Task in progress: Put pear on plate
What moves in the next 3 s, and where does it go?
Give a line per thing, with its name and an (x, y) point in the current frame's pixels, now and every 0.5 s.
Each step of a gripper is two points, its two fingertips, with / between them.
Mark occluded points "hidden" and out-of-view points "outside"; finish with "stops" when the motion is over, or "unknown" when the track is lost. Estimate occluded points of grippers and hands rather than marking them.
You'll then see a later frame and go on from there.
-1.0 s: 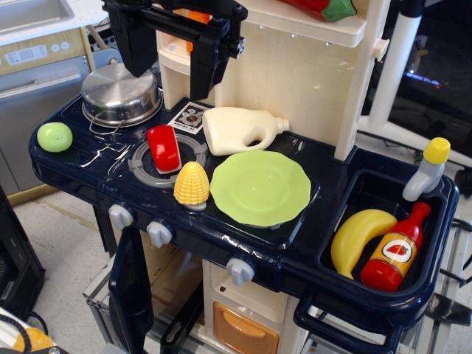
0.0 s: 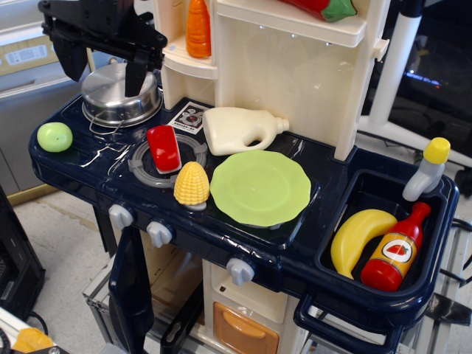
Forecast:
green toy pear: (55, 137) (55, 137) (55, 137) (62, 129) (69, 121) (121, 124) (203, 136)
black robot gripper: (76, 80)/(131, 97) (34, 105)/(84, 115) (20, 121)/(65, 129) (34, 122)/(78, 128) (48, 124)/(90, 128) (102, 135)/(145, 136) (182, 151)/(228, 149)

